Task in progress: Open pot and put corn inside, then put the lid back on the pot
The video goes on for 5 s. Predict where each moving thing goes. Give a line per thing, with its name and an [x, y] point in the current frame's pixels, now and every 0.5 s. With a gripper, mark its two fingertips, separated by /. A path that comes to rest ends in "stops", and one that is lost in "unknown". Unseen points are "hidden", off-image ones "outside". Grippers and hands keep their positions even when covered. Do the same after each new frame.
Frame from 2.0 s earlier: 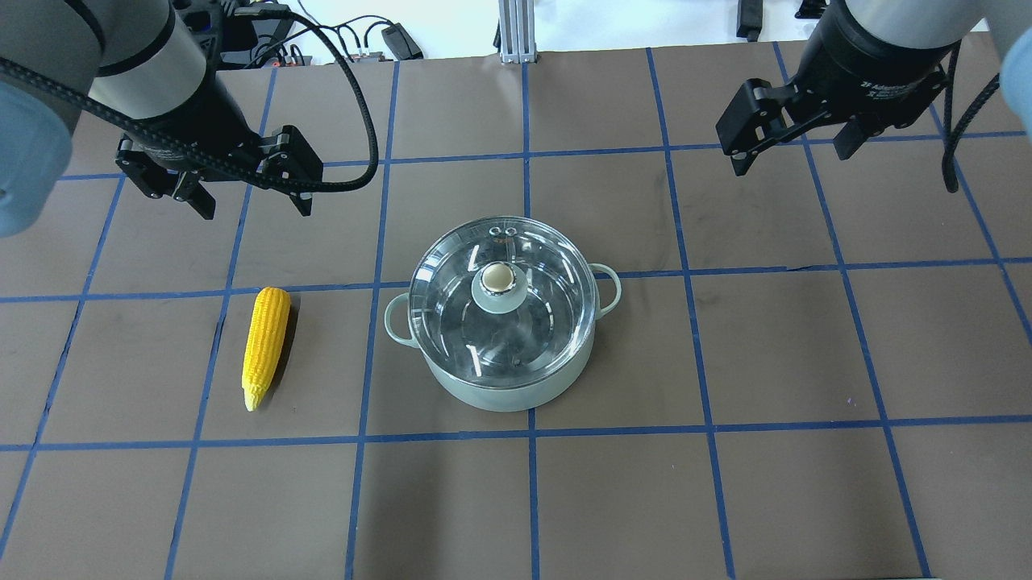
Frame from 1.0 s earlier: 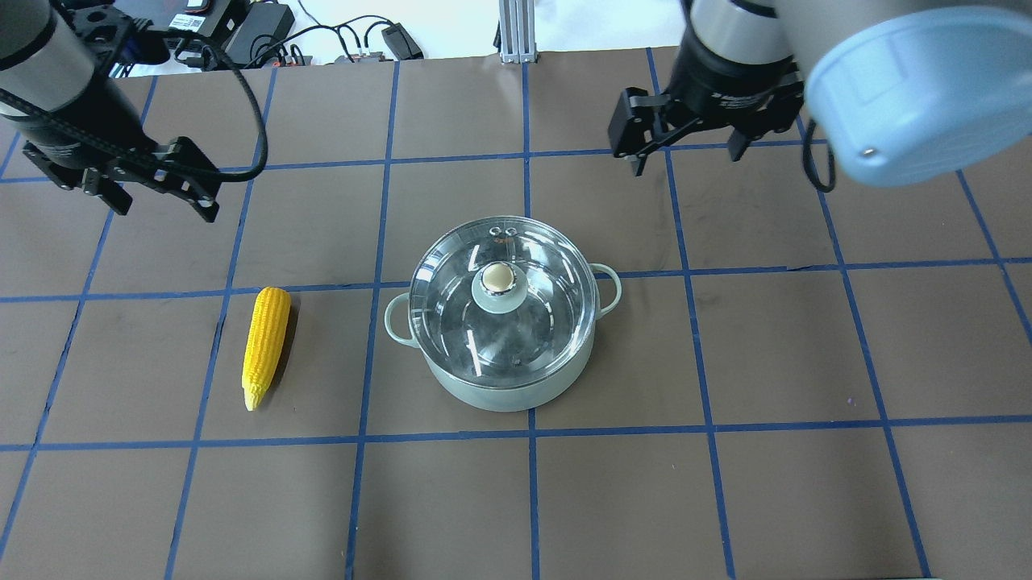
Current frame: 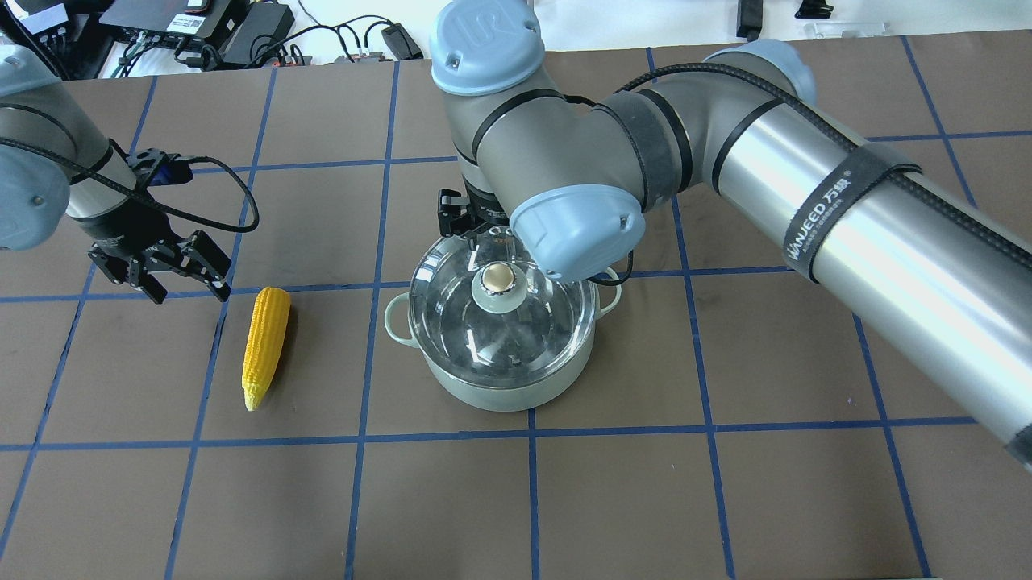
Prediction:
glass pot lid with knob: [501, 301] [501, 301] [501, 301] [524, 288] [602, 243] [680, 197] [742, 168] [861, 170] [877, 174] stops
yellow corn cob: [264, 346] [264, 346] [264, 346] [262, 346] [255, 343] [247, 340] [251, 331] [341, 256] [436, 262] [481, 295] [496, 307]
robot's left gripper: [162, 297]/[223, 294] [207, 317]/[260, 310] [226, 326]/[276, 319] [235, 333]/[283, 326] [245, 338]/[283, 331] [247, 337]/[271, 332] [242, 306]/[270, 299] [334, 237]/[357, 229] [415, 240]/[438, 232] [471, 280]/[494, 273] [485, 296]/[506, 290]
robot's right gripper: [477, 246]/[549, 246] [469, 265]/[539, 267] [467, 280]/[535, 281] [478, 283]/[524, 284] [477, 263]/[515, 262] [568, 188]/[609, 185] [789, 140]/[829, 132] [860, 151]/[900, 141] stops

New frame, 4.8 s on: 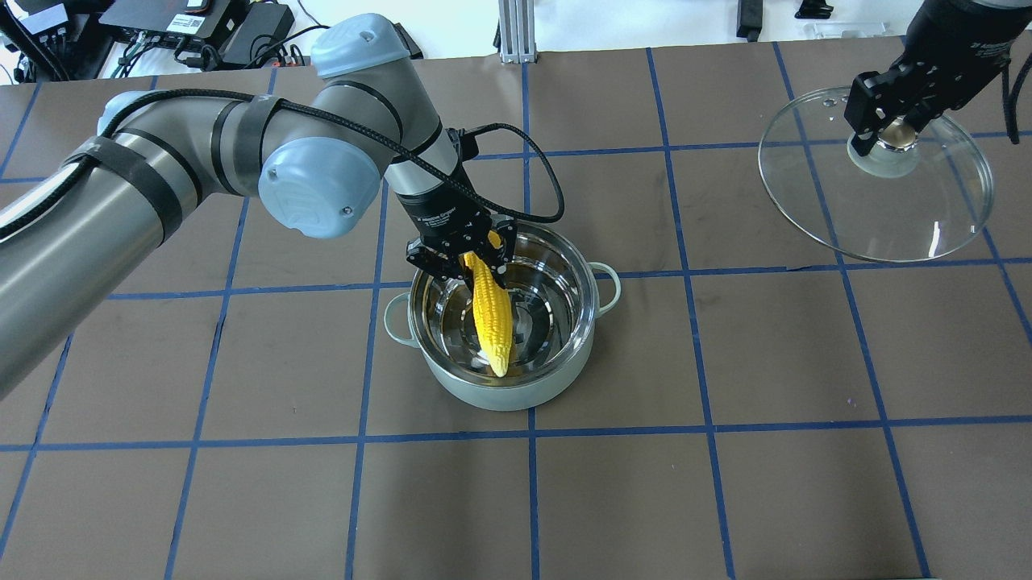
glass pot lid with knob: [876, 174] [872, 173] [866, 172] [838, 169] [715, 196] [539, 247] [501, 278] [499, 289] [498, 293] stops
yellow corn cob: [490, 306] [503, 309] [514, 310] stops
robot's left gripper: [480, 292]/[502, 285] [494, 298]/[515, 293] [479, 292]/[533, 274] [422, 264]/[486, 247] [302, 195]/[374, 189] [209, 146]/[292, 150] [203, 153]/[288, 158] [224, 192]/[306, 195] stops
robot's right gripper: [858, 154]/[898, 145] [855, 154]/[895, 145] [848, 151]/[888, 142] [808, 146]/[850, 138] [670, 167]/[713, 163] [521, 220]/[560, 215] [476, 252]/[514, 247] [476, 265]/[513, 261] [475, 277]/[512, 272] stops

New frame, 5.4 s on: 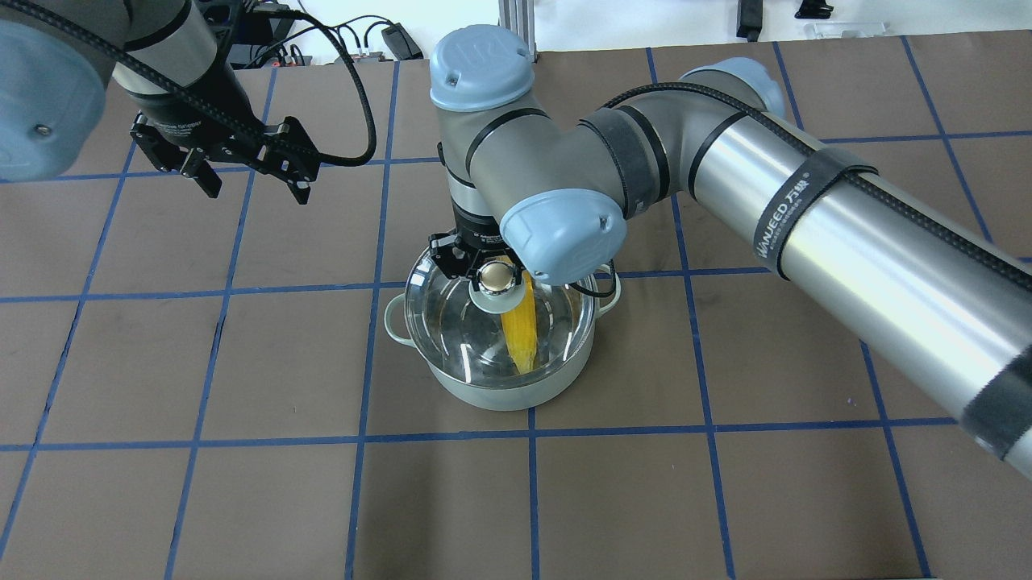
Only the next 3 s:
robot's right gripper: [477, 287]/[513, 282] [470, 286]/[520, 279] [473, 246]/[544, 236] [605, 193]/[685, 174] [661, 194]/[751, 169] [656, 160]/[745, 136] [653, 144]/[741, 120]

